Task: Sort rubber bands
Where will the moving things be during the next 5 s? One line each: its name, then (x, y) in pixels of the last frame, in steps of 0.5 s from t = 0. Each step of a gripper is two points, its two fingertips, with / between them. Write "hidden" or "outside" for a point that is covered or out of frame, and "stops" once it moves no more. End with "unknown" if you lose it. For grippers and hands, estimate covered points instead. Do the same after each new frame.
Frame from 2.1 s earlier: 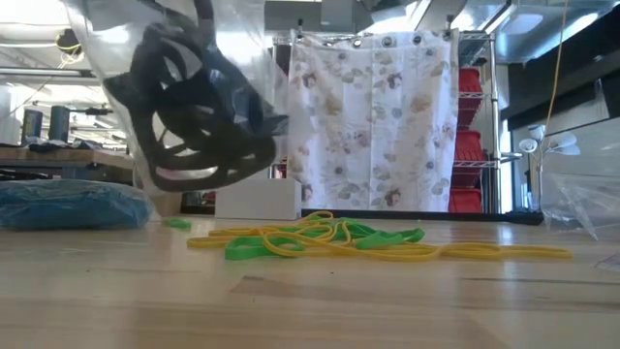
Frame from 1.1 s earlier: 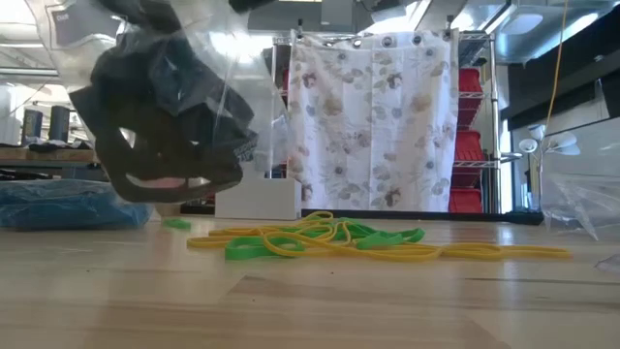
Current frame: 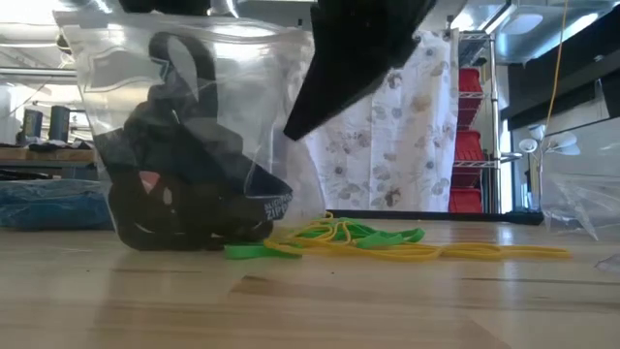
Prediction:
clear zipper bag of black rubber bands: (194, 134) (179, 131) (190, 139) (194, 141) (172, 129) (170, 125) (175, 124) (172, 125) (171, 130) (176, 137) (180, 141)
robot's left gripper: (207, 23)/(207, 10) outside (215, 71)/(208, 59) (213, 77)/(213, 77) (228, 9)/(227, 9) (204, 9)/(204, 9) outside (194, 1)/(194, 1) (198, 3)/(197, 2) outside (72, 61)/(50, 50)
robot's right gripper: (291, 136)/(292, 137) (263, 125)/(263, 126) (264, 126)/(264, 126) (259, 124)/(259, 124) (273, 172)/(273, 172) (323, 88)/(323, 90) (273, 35)/(273, 62) (298, 39)/(292, 69) (256, 32)/(257, 36) (287, 75)/(287, 75) (287, 74)/(287, 75)

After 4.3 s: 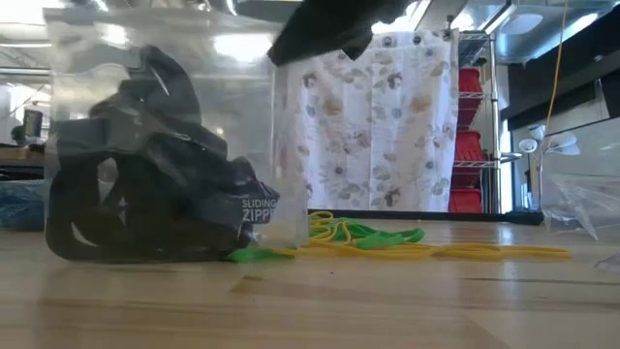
clear zipper bag of black rubber bands: (174, 136) (178, 140) (182, 144) (185, 145) (186, 145) (191, 140) (199, 128) (195, 133) (210, 141) (243, 141) (246, 143)
robot's left gripper: outside (60, 40)/(37, 26) (103, 63)/(83, 52) (99, 75)/(92, 71) (97, 72)/(97, 72) (92, 60)/(92, 60) (117, 29)/(117, 29) (120, 30)/(120, 30) (119, 29)/(119, 29) (119, 27)/(118, 27) (182, 23)/(173, 8)
robot's right gripper: (275, 61)/(275, 61) (288, 75)/(288, 75) (287, 74)/(287, 74) (287, 75)/(287, 75) (304, 80)/(304, 81) outside outside/(139, 3) (120, 4)/(127, 11) (141, 19)/(143, 21) (196, 27)/(197, 28) (196, 27)/(197, 29)

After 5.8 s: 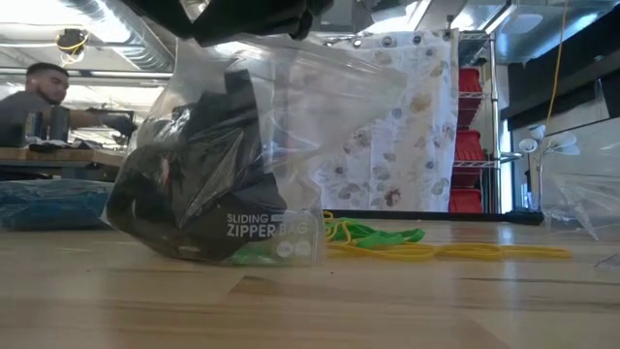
clear zipper bag of black rubber bands: (247, 143) (266, 145) (286, 141) (287, 140) (288, 139) (291, 140) (291, 143) (308, 148) (336, 154) stops
green rubber band: (260, 253) (260, 253) (271, 253) (273, 253) (275, 253) (278, 253) (283, 253) (295, 252) (309, 252) stops
yellow rubber band: (351, 250) (353, 250) (359, 251) (361, 251) (362, 251) (364, 251) (366, 251) (381, 249) (400, 246) stops
robot's left gripper: (192, 40)/(192, 40) (165, 58)/(165, 58) (205, 33)/(199, 25) (218, 45)/(216, 42) (219, 42)/(219, 42) (224, 34)/(224, 33) (224, 33)/(224, 33) (219, 37)/(219, 37) (190, 43)/(190, 42) (235, 20)/(234, 11) (289, 20)/(288, 0)
robot's right gripper: (200, 33)/(200, 35) (225, 47)/(226, 49) (226, 35)/(226, 36) (225, 35)/(226, 36) (230, 8)/(234, 23) (228, 21)/(233, 32) (246, 39)/(246, 40) (302, 46)/(302, 48) (386, 92)/(384, 93) (367, 78)/(366, 79) (366, 77)/(365, 79)

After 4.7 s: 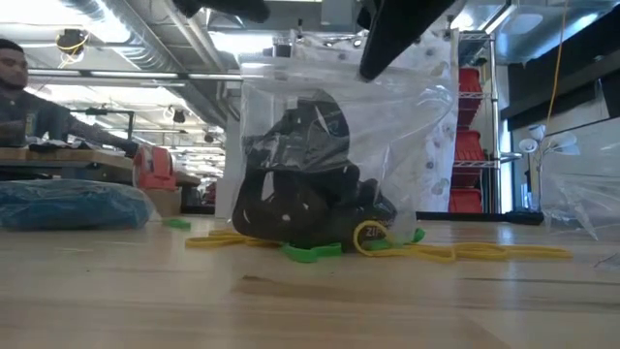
clear zipper bag of black rubber bands: (339, 153) (339, 152) (339, 157) (339, 163) (341, 162) (343, 162) (355, 140) (355, 124) (347, 135) (333, 157) (318, 176)
yellow rubber band: (404, 244) (404, 244) (404, 244) (404, 244) (404, 245) (404, 245) (393, 247) (386, 248) stops
robot's left gripper: (265, 19)/outside (301, 20)/(302, 0) (328, 85)/(333, 79) (312, 102)/(312, 102) (292, 106)/(292, 106) (292, 103)/(292, 103) (313, 83)/(313, 83) (317, 80)/(317, 80) (317, 100)/(317, 100) (305, 113)/(305, 113) (298, 137)/(298, 137)
robot's right gripper: (366, 78)/(365, 79) (365, 77)/(364, 78) (362, 77)/(361, 79) (372, 83)/(370, 84) (440, 99)/(437, 100) (474, 88)/(458, 95) (479, 85)/(459, 82) (493, 74)/(483, 75) (508, 118)/(499, 114) (531, 147)/(522, 140) (571, 116)/(570, 122)

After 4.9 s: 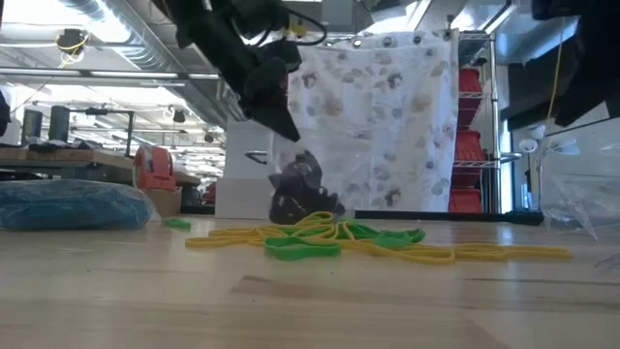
clear zipper bag of black rubber bands: (318, 176) (321, 176) (320, 188) (320, 197) stops
empty clear zipper bag: (589, 206) (589, 206) (589, 206) (590, 205) (591, 204) (536, 207) (531, 205) stops
robot's left gripper: (297, 138)/(297, 138) (302, 132)/(304, 132) (302, 87)/(307, 83) (299, 102)/(300, 97) (287, 122)/(285, 116) (286, 122)/(285, 114) (285, 122)/(284, 114) (279, 131)/(278, 124) (280, 131)/(279, 123) (283, 127)/(283, 119) (283, 127)/(282, 119)
robot's right gripper: (562, 120)/(561, 124) (577, 126)/(575, 131) (582, 130)/(581, 135) outside outside (491, 183)/(497, 193) (493, 137)/(494, 143) (515, 124)/(524, 129) (569, 149)/(588, 154) (595, 162)/(618, 172) (595, 163)/outside

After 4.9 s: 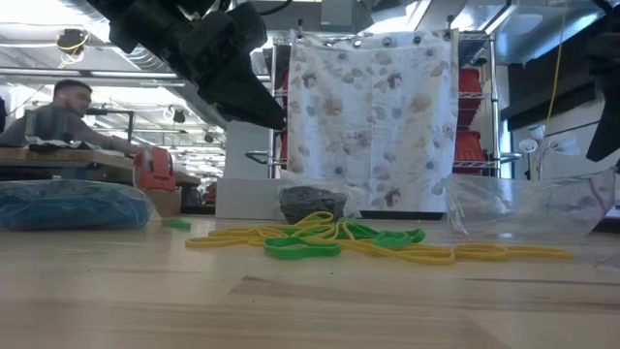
empty clear zipper bag: (531, 205) (523, 205) (518, 205) (507, 204) (495, 204) (484, 204) (475, 203) (463, 192) (421, 172) (363, 166) (343, 166)
robot's left gripper: (283, 127)/(282, 119) (283, 127)/(282, 119) (283, 126)/(283, 118) (288, 139)/(287, 133) (292, 138)/(292, 131) (293, 124)/(291, 111) (292, 124)/(291, 108) (292, 124)/(291, 109) (318, 66)/(319, 48) (335, 71)/(338, 58) (334, 119)/(339, 115)
robot's right gripper: (595, 159)/outside (613, 175)/outside (579, 158)/(599, 174) (560, 167)/(578, 181) (518, 137)/(519, 138) (534, 155)/(526, 154) (552, 187)/(530, 171) (507, 182)/(506, 180) (420, 121)/(420, 121) (351, 124)/(351, 124) (345, 120)/(345, 120)

